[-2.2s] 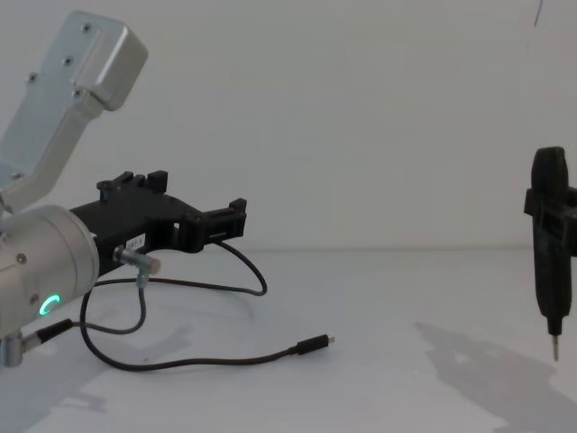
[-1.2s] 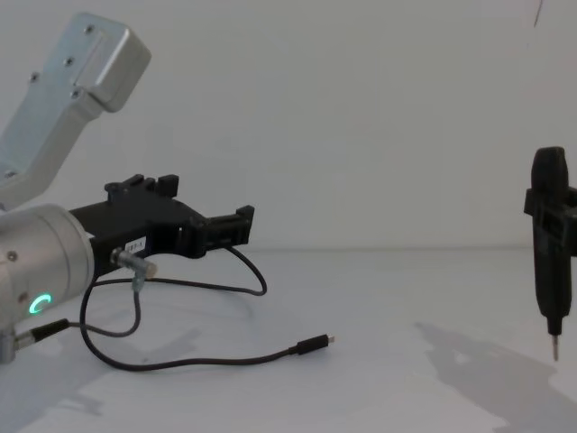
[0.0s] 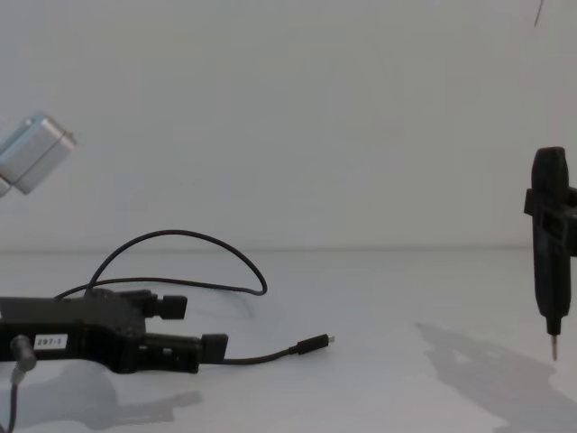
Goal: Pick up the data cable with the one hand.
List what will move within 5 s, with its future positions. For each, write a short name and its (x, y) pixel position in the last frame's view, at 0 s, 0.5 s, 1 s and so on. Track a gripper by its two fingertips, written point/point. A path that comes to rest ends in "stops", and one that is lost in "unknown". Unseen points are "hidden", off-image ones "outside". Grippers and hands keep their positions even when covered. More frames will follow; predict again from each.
left gripper: (183, 308)/(223, 348) (194, 315)/(227, 355) (223, 324)/(256, 367) (246, 323)/(281, 366) (264, 311)/(303, 350) (282, 297)/(320, 333) (290, 277)/(326, 311) (291, 266)/(325, 299) (289, 291)/(320, 327) (291, 311)/(320, 350) (299, 322)/(323, 355)

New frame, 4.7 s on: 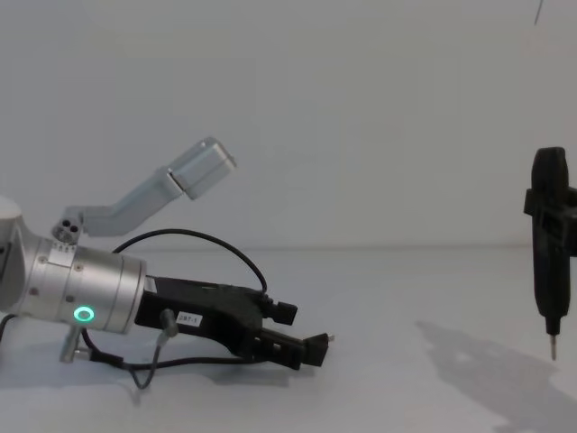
black data cable: (176, 307) (176, 307) (176, 307) (175, 293) (173, 280) (171, 272) stops
black voltage tester pen: (551, 244) (551, 244) (551, 244) (551, 244) (551, 244) (551, 244) (538, 209) (482, 137) (432, 109) (399, 103) (381, 104)
left gripper: (294, 315)/(322, 354) (302, 327)/(324, 355) (309, 332)/(316, 346) (309, 293)/(314, 304) (306, 257)/(311, 266) (304, 235)/(308, 243) (306, 229)/(310, 238) stops
right gripper: (528, 202)/(545, 198) (528, 202)/(545, 198) (528, 202)/(545, 198) (528, 202)/(545, 198) (528, 202)/(545, 198) (528, 202)/(545, 198) (519, 167)/(536, 164) (469, 91)/(484, 91) (422, 62)/(436, 64) (388, 55)/(401, 58) (371, 56)/(383, 60)

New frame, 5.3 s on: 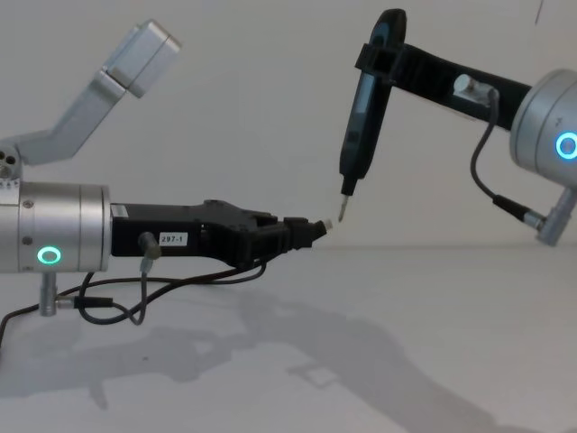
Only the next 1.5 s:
black voltage tester pen: (371, 105) (358, 117) (360, 118) (362, 120)
right gripper: (361, 57)/(372, 60) (347, 70)/(359, 73) (349, 72)/(360, 75) (351, 74)/(362, 76)

